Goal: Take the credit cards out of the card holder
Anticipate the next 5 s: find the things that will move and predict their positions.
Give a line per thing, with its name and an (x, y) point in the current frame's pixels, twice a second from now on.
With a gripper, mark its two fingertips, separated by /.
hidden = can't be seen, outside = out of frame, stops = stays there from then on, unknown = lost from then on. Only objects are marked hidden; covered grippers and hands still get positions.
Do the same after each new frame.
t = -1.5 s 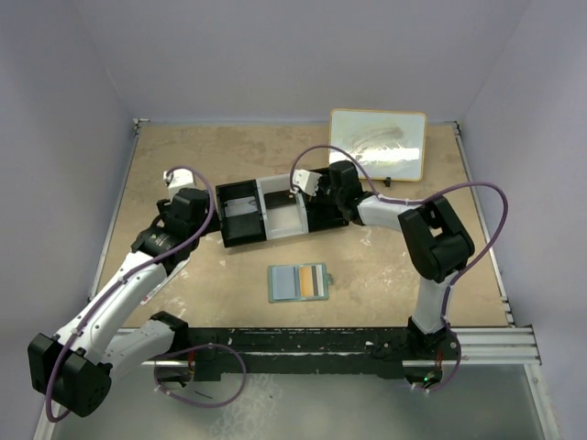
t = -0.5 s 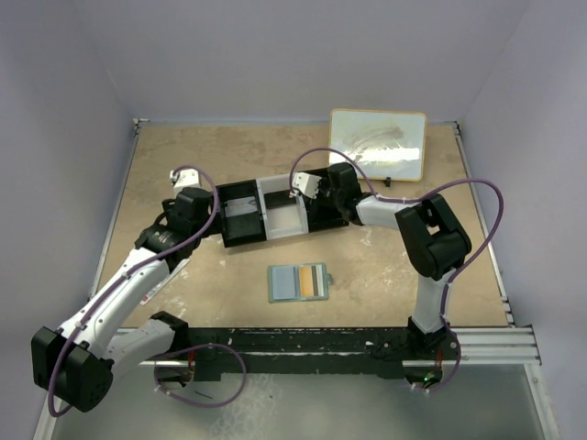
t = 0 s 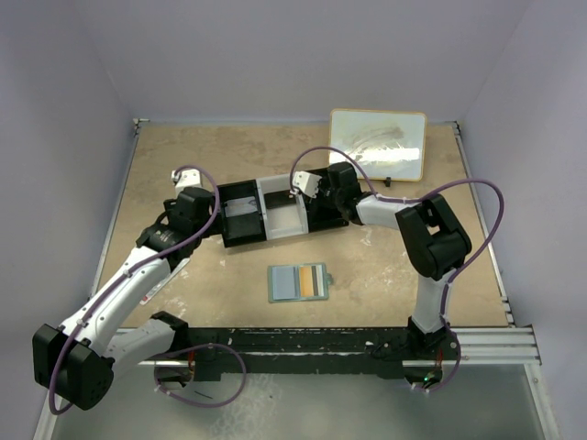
gold credit card: (310, 280) (310, 280) (310, 280) (310, 280) (310, 280) (310, 280) hidden hidden hidden hidden (292, 271)
robot's left gripper: (189, 224)/(216, 220) (189, 224)/(216, 220) (190, 224)/(216, 220) (210, 225)/(235, 224) (262, 245)/(285, 251) (278, 257)/(299, 268) (278, 263)/(299, 274) (271, 277)/(292, 284) (287, 299)/(308, 304) (311, 314)/(332, 322) (280, 288)/(303, 294)
robot's right gripper: (321, 195)/(325, 184) (319, 193)/(324, 181) (319, 169)/(333, 156) (330, 251)/(344, 251) (318, 285)/(330, 287) (313, 300)/(325, 303) (309, 294)/(321, 299) (298, 277)/(312, 284) (295, 264)/(312, 266) (292, 264)/(310, 263) (303, 260)/(318, 262)

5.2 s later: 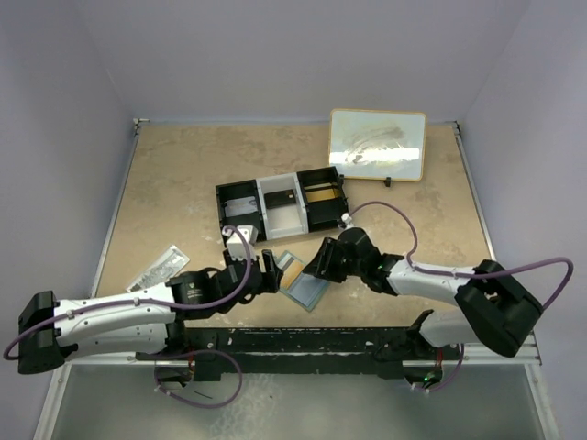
robot's left gripper: (258, 271)/(281, 272) (253, 273)/(278, 276) (263, 269)/(283, 272) (277, 267)/(290, 271) (278, 270)/(286, 272) (279, 270)/(284, 271) (279, 264)/(287, 266) stops
robot's right gripper: (304, 270)/(313, 273) (293, 274)/(298, 277) (294, 276)/(297, 279) (295, 274)/(298, 278) (296, 274)/(299, 278) (296, 273)/(299, 276) (298, 271)/(301, 275) (300, 270)/(303, 274) (299, 271)/(302, 275) (299, 273)/(303, 276) (296, 277)/(299, 280)

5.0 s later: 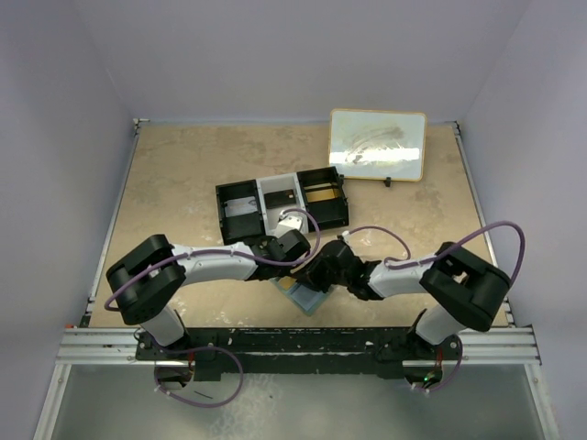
gold credit card: (292, 276) (292, 276) (295, 279) (298, 281) (297, 281) (299, 283) (299, 284) (302, 285) (304, 286) stops
robot's left gripper: (280, 264)/(281, 265) (279, 265)/(281, 266) (278, 265)/(280, 265) (276, 267)/(278, 268) (278, 269)/(281, 270) (286, 279)/(289, 280) (283, 277)/(286, 278) (282, 278)/(285, 278) (282, 278)/(285, 278) (282, 277)/(284, 278) (278, 275)/(284, 277)
robot's right gripper: (294, 277)/(297, 280) (293, 279)/(293, 279) (298, 283)/(298, 283) (304, 288)/(304, 288) (300, 286)/(301, 288) (299, 285)/(302, 289) (301, 287)/(303, 289) (304, 289)/(305, 291) (308, 292)/(308, 292) (314, 294)/(314, 294) (317, 296)/(317, 296)

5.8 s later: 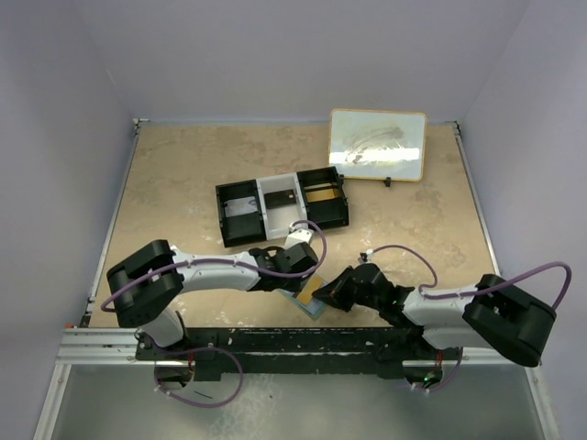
gold credit card: (310, 289) (310, 289) (313, 290) (322, 286) (334, 276) (351, 260) (350, 235) (334, 216) hidden hidden hidden
robot's left gripper: (293, 281)/(297, 282) (293, 282)/(296, 283) (291, 280)/(294, 281) (283, 278)/(287, 279) (292, 272)/(298, 273) (296, 289)/(301, 290) (287, 279)/(292, 281) (235, 238)/(255, 237) (192, 229)/(219, 226) (184, 226)/(213, 221) (184, 226)/(213, 222)
robot's right gripper: (314, 294)/(314, 294) (309, 290)/(310, 292) (312, 291)/(312, 291) (324, 288)/(324, 288) (333, 278)/(333, 278) (353, 262)/(353, 262) (352, 239)/(352, 239) (342, 214)/(342, 214) (333, 195)/(333, 195) (328, 184)/(328, 184) (325, 184)/(325, 184)

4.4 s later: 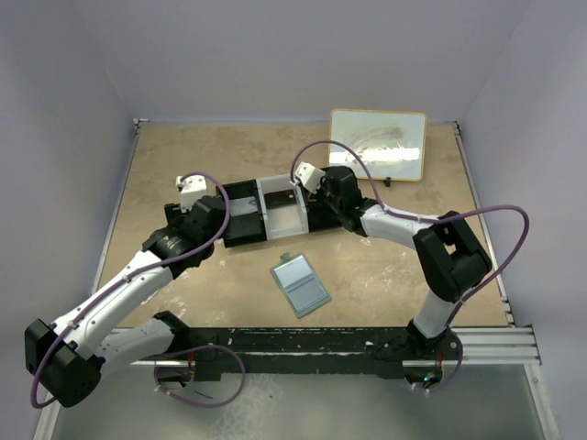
robot's right gripper: (328, 185)/(328, 185) (325, 183)/(325, 183) (322, 186)/(322, 186) (321, 192)/(322, 189) (321, 193)/(322, 189) (321, 179)/(323, 176) (323, 195)/(323, 195) (324, 207)/(324, 207) (323, 198)/(323, 198) (322, 197)/(323, 196) (334, 193)/(350, 193)

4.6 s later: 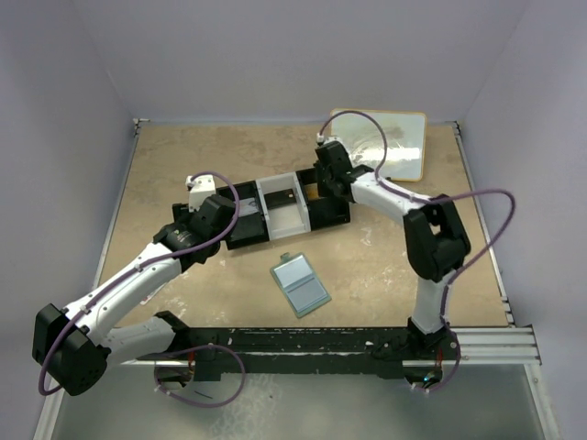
robot's left gripper: (189, 229)/(217, 225) (205, 230)/(232, 229) (259, 253)/(282, 260) (266, 264)/(288, 270) (268, 272)/(289, 279) (266, 289)/(282, 292) (262, 279)/(279, 281) (264, 277)/(282, 280) (267, 277)/(282, 280) (270, 280)/(282, 283) (272, 281)/(280, 283)
robot's right gripper: (323, 189)/(326, 189) (333, 216)/(348, 216) (315, 293)/(323, 294) (317, 298)/(326, 302) (321, 274)/(333, 280) (318, 261)/(330, 264) (317, 277)/(327, 279) stops

